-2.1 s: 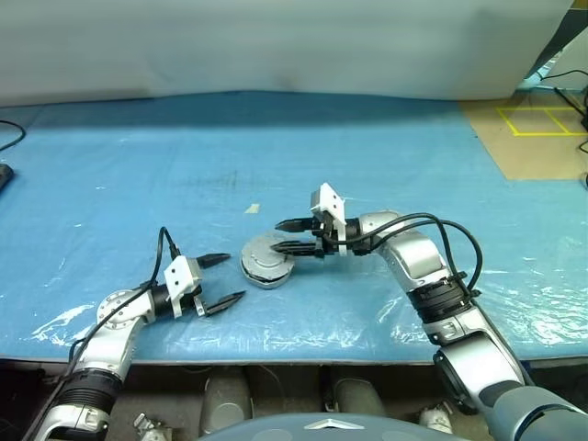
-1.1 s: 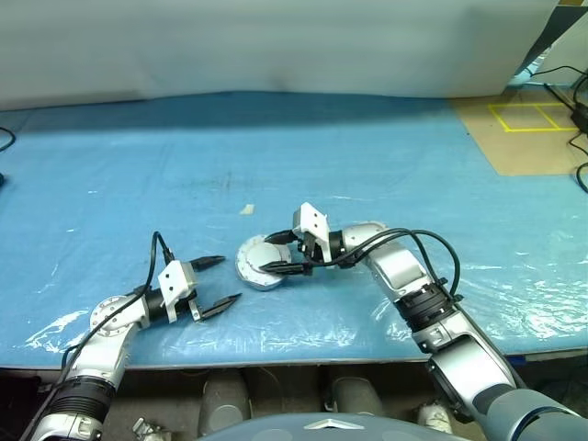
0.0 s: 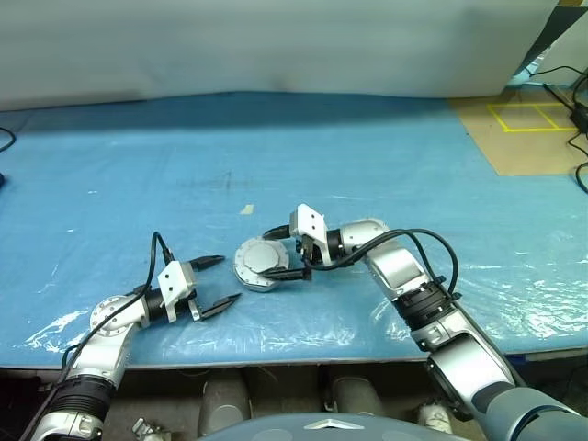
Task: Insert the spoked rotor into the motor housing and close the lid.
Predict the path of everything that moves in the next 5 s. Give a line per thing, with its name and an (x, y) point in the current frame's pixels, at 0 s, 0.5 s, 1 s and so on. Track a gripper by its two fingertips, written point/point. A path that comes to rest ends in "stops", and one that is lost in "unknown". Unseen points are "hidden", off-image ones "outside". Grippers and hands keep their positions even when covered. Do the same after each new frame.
left gripper: (226, 258)/(242, 294) (225, 258)/(241, 294) (223, 260)/(240, 295) (224, 260)/(241, 295) (231, 252)/(247, 288) (233, 252)/(248, 288) (233, 252)/(249, 288) (232, 252)/(248, 288) (234, 253)/(247, 282) (239, 255)/(246, 266) (242, 257)/(246, 257)

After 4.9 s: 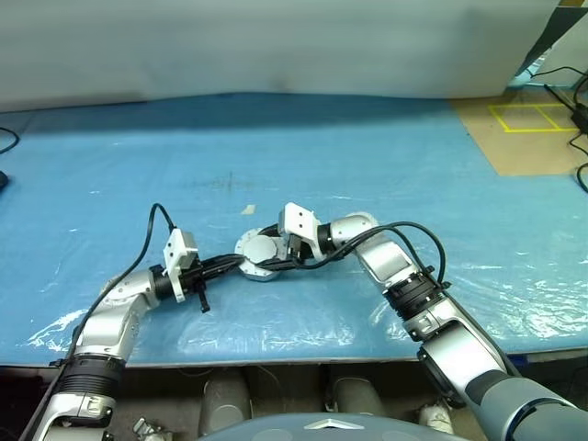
round silver lid: (262, 252) (264, 251) (266, 252) (265, 254) (266, 253) (266, 253) (264, 252) (290, 203) (280, 157) (260, 166) (256, 167)
round silver motor housing: (263, 258) (265, 257) (267, 258) (267, 260) (266, 260) (266, 260) (266, 258) (291, 209) (281, 164) (261, 173) (257, 173)
left gripper: (242, 257)/(245, 257) (244, 256)/(247, 255) (244, 253)/(247, 251) (244, 248)/(246, 246) (245, 247)/(248, 245) (245, 247)/(248, 245) (243, 243)/(245, 242) (242, 225)/(246, 224) (243, 199)/(246, 191) (250, 197)/(255, 180) (255, 196)/(261, 180)
right gripper: (257, 234)/(254, 265) (262, 232)/(257, 267) (266, 215)/(255, 249) (295, 232)/(288, 232) (282, 255)/(278, 252) (282, 258)/(278, 255) (282, 255)/(278, 249) (308, 210)/(306, 201) (301, 172)/(300, 159) (283, 182)/(280, 169) (276, 192)/(271, 181)

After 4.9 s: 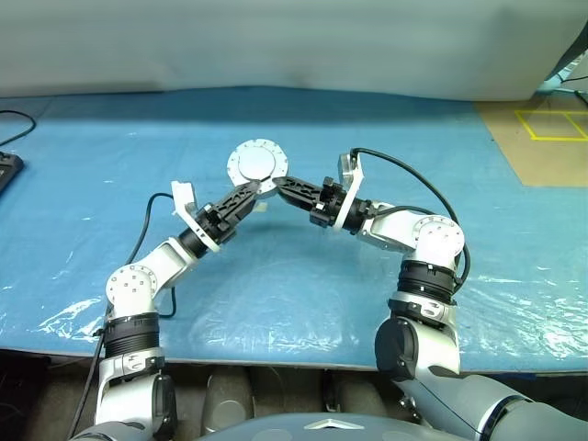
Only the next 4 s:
round silver lid: (257, 165) (252, 172) (247, 178) (244, 184) (237, 193) (209, 187) (183, 180) (174, 182) (165, 183)
round silver motor housing: (258, 172) (253, 178) (248, 184) (245, 189) (237, 198) (210, 192) (185, 184) (176, 186) (167, 188)
left gripper: (255, 197)/(261, 181) (256, 193)/(261, 178) (256, 189)/(260, 175) (256, 186)/(261, 173) (246, 194)/(250, 182) (218, 186)/(218, 175) (205, 180)/(206, 175) (227, 185)/(237, 196) (250, 191)/(268, 218)
right gripper: (277, 191)/(272, 180) (273, 197)/(268, 186) (269, 202)/(264, 191) (267, 207)/(262, 197) (280, 185)/(275, 175) (290, 179)/(285, 170) (306, 183)/(299, 178) (338, 180)/(324, 182) (369, 178)/(348, 187)

